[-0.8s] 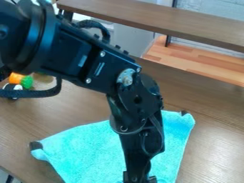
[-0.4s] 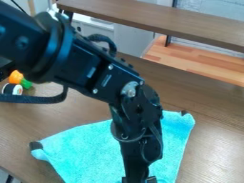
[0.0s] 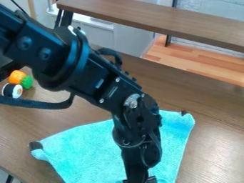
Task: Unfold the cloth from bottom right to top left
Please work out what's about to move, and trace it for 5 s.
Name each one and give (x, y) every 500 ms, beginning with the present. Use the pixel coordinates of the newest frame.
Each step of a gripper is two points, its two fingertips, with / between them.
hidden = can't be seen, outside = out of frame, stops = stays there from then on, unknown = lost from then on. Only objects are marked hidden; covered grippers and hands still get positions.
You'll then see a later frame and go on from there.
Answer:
turquoise cloth: (117, 154) (117, 154) (118, 154) (118, 155) (118, 155) (118, 152) (117, 144) (115, 136) (114, 133) (115, 131) (116, 127)
black robot gripper: outside outside outside outside (124, 166)/(121, 162) (117, 129)/(113, 126) (117, 105)/(111, 104) (116, 89)/(110, 90) (117, 82)/(110, 83) (117, 74)/(110, 76) (116, 67)/(109, 69)

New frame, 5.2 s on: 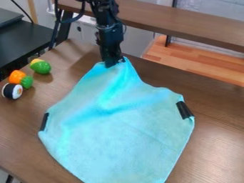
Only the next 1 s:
black robot gripper: (116, 65)/(108, 66) (110, 64)/(100, 62) (105, 63)/(91, 58)

